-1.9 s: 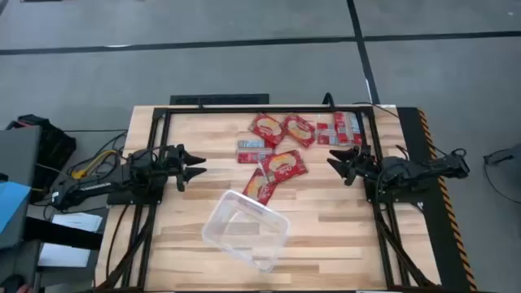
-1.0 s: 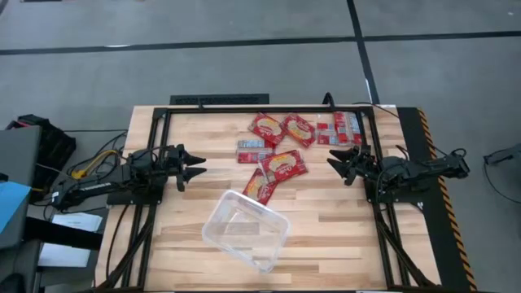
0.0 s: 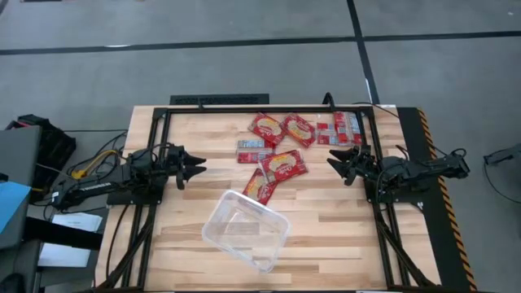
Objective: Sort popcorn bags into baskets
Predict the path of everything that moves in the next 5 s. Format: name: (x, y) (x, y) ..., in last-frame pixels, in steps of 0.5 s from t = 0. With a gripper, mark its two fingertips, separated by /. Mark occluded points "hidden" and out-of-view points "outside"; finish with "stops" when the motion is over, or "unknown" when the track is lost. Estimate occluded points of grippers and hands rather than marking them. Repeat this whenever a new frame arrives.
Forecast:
red popcorn bag: (283, 166) (283, 166) (283, 166) (283, 166) (283, 166) (283, 166) (284, 167) (284, 166) (282, 155) (257, 162) (248, 209)
robot's left gripper: (206, 160)/(206, 168) (203, 151)/(205, 156) (195, 136)/(194, 135) (223, 130)/(229, 133) (267, 144)/(272, 152) (275, 147)/(279, 159) (277, 158)/(280, 168) (278, 161)/(278, 162) (280, 149)/(280, 149) (257, 153)/(257, 153) (245, 197)/(245, 197)
robot's right gripper: (327, 160)/(330, 152) (331, 154)/(332, 147) (339, 140)/(341, 135) (337, 137)/(344, 132) (333, 144)/(340, 139) stops

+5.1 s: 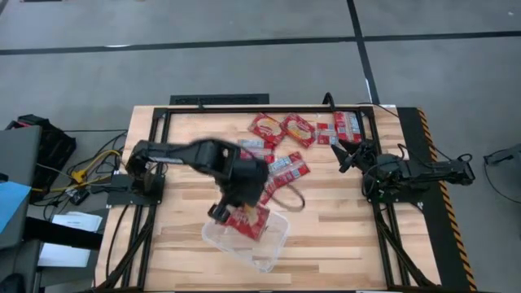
red popcorn bag: (247, 219) (247, 234) (247, 235) (247, 235) (247, 229) stops
red popcorn bag: (255, 151) (255, 151) (255, 151) (255, 151) (255, 151) (255, 151) (255, 151) (255, 151) (255, 151) (263, 153) (267, 154)
robot's left gripper: (244, 205)/(244, 205) (250, 223)/(250, 223) (251, 225)/(251, 225) (252, 225)/(250, 227) (252, 212)/(246, 222) (257, 145)/(257, 156) (255, 138)/(256, 149) (234, 134)/(242, 143) (232, 144)/(242, 148) (243, 154)/(251, 156) (249, 156)/(249, 156)

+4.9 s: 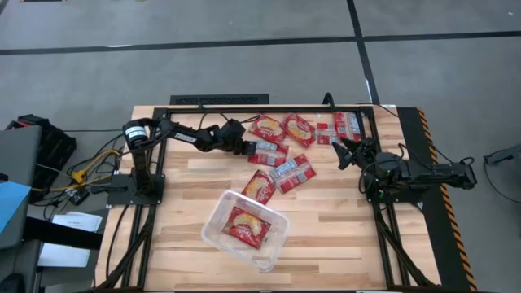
red popcorn bag: (247, 227) (247, 227) (247, 227) (247, 227) (247, 227) (247, 227) (250, 223) (254, 217) stops
red popcorn bag: (268, 154) (265, 155) (257, 151) (253, 159) (247, 186) (241, 207) (244, 211) (249, 212) (254, 210) (260, 210) (263, 210)
red popcorn bag: (258, 190) (258, 190) (258, 190) (258, 190) (258, 190) (258, 190) (259, 185) (259, 178) stops
clear plastic basket: (245, 231) (245, 231) (245, 231) (245, 231) (245, 231) (246, 230) (250, 224) (256, 217) stops
robot's left gripper: (249, 156)/(249, 156) (252, 149)/(253, 149) (253, 142)/(253, 142) (249, 149)/(249, 149) (241, 177)/(241, 177) (233, 199)/(233, 199) (248, 218)/(248, 218) (253, 210)/(253, 210) (259, 197)/(259, 197) (269, 198)/(269, 198) (272, 200)/(272, 200)

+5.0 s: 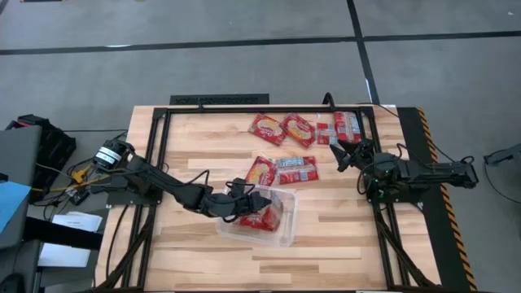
red popcorn bag: (256, 215) (249, 212) (243, 210) stops
red popcorn bag: (263, 210) (256, 212) (252, 212) (250, 214) stops
red popcorn bag: (260, 176) (260, 176) (259, 175) (259, 175) (259, 175) (259, 175) (259, 175) (260, 175) (261, 174) (262, 169) (257, 160)
clear plastic basket: (257, 214) (249, 212) (241, 210) stops
robot's left gripper: (272, 200)/(272, 200) (258, 198)/(258, 198) (250, 199)/(252, 199) (238, 187)/(241, 187) (220, 165)/(223, 166) (219, 146)/(230, 149) (240, 156)/(248, 161) (250, 166)/(259, 169) (253, 173)/(256, 175) (259, 166)/(259, 166) (258, 149)/(258, 149)
robot's right gripper: (331, 145)/(339, 139) (331, 145)/(338, 139) (329, 147)/(337, 141) (326, 151)/(334, 144) (322, 149)/(331, 139) (308, 155)/(320, 149) (299, 167)/(310, 162) (294, 160)/(304, 154) (295, 158)/(305, 151) stops

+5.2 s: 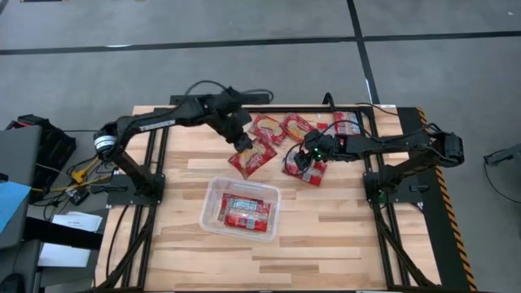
red popcorn bag: (252, 157) (234, 185) (243, 201) (244, 206) (244, 204) (247, 205) stops
robot's left gripper: (253, 145)/(253, 146) (237, 174)/(237, 174) (247, 192)/(247, 192) (250, 198)/(250, 198) (251, 196)/(251, 196) (252, 195)/(251, 196) (254, 172)/(253, 177) (254, 121)/(258, 127) (248, 112)/(257, 118) (251, 124)/(260, 130) (245, 126)/(254, 132)
robot's right gripper: (296, 155)/(306, 148) (296, 154)/(306, 147) (296, 154)/(307, 148) (296, 154)/(307, 148) (296, 154)/(307, 148) (297, 154)/(307, 147) (297, 152)/(308, 145) (304, 141)/(315, 136) (305, 140)/(316, 135) (292, 131)/(298, 126) (279, 130)/(279, 130)

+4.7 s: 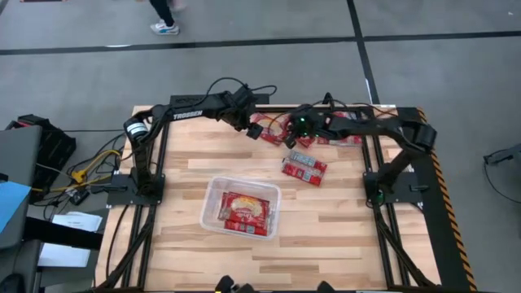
red popcorn bag: (268, 129) (268, 130) (266, 153) (268, 154) (268, 155) (268, 155) (267, 152) (263, 149) (251, 154) (244, 156) (244, 156)
robot's left gripper: (249, 127)/(257, 132) (242, 127)/(251, 133) (239, 136)/(247, 142) (244, 143)/(253, 148) (249, 151)/(257, 154) (250, 153)/(254, 154) (253, 151)/(253, 151) (255, 136)/(255, 136) (249, 127)/(249, 127) (226, 128)/(231, 133) (232, 140)/(241, 146)
robot's right gripper: (287, 128)/(288, 128) (275, 137)/(276, 136) (271, 156)/(271, 155) (278, 139)/(279, 138) (280, 145)/(280, 145) (281, 143)/(281, 142) (281, 143)/(281, 142) (291, 128)/(292, 127) (292, 131)/(293, 130) (279, 150)/(285, 144) (274, 156)/(280, 150)

